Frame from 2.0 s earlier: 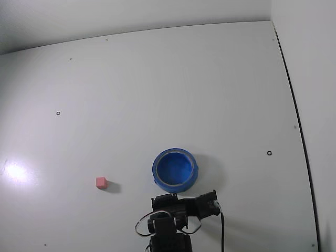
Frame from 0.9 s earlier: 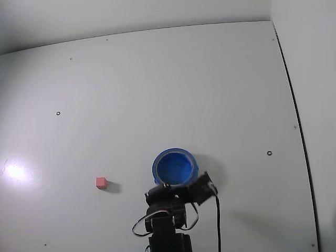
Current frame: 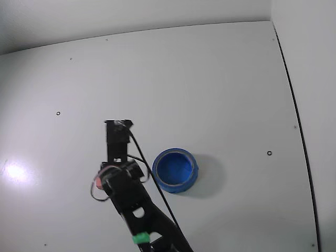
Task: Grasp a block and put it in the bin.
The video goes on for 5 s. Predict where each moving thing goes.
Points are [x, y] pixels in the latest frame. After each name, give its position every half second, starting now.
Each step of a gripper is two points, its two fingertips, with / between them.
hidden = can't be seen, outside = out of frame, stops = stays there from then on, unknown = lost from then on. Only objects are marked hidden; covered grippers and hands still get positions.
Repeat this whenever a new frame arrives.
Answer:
pink block: [102, 183] hidden hidden hidden hidden hidden hidden [116, 200] [117, 200] hidden hidden
gripper: [120, 171]/[101, 168] [105, 174]/[83, 173] [107, 178]/[86, 177] [108, 179]/[88, 178] [111, 183]/[92, 183] [111, 183]/[92, 183] [105, 175]/[85, 174] [104, 175]/[103, 175] [107, 177]/[100, 177] [115, 188]/[99, 187] [117, 190]/[100, 190]

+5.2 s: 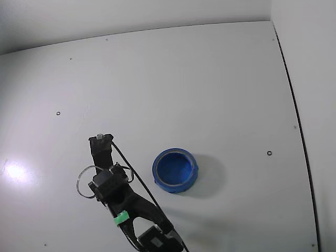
gripper: [115, 188]/[98, 187] [120, 195]/[104, 194] [120, 195]/[104, 194] [121, 195]/[104, 194] [121, 196]/[105, 195] [121, 196]/[115, 196] [133, 160]/[127, 158] [174, 166]/[168, 163] [175, 168]/[163, 161] [170, 144]/[169, 143] [164, 143]/[164, 143]

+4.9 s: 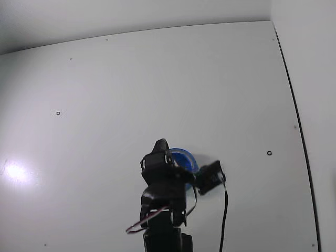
gripper: [163, 139]/[163, 139] [173, 181]/[173, 181] [174, 187]/[174, 187] stops

